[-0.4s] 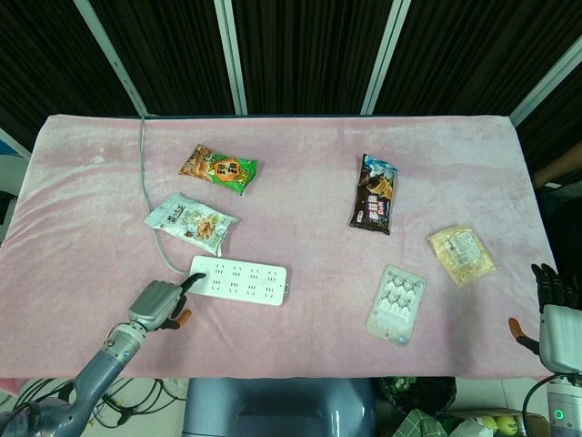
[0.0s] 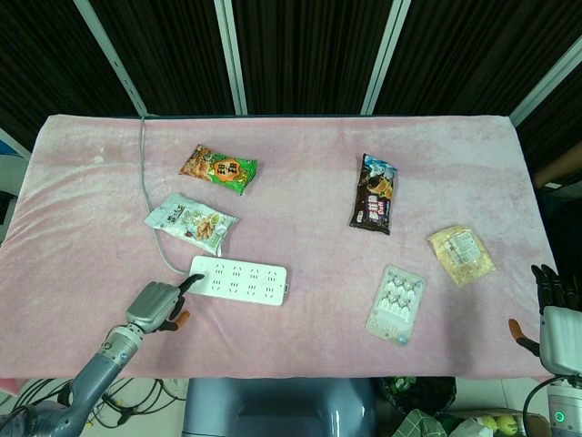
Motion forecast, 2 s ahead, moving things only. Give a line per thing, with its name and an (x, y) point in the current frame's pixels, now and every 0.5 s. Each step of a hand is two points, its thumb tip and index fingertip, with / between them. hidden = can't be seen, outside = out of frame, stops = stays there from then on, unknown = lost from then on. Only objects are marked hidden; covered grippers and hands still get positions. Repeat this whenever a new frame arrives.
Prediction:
left robot hand: (187, 312)/(203, 276) (185, 309)/(200, 272) (188, 310)/(204, 274) (188, 310)/(204, 274) (187, 296)/(199, 266)

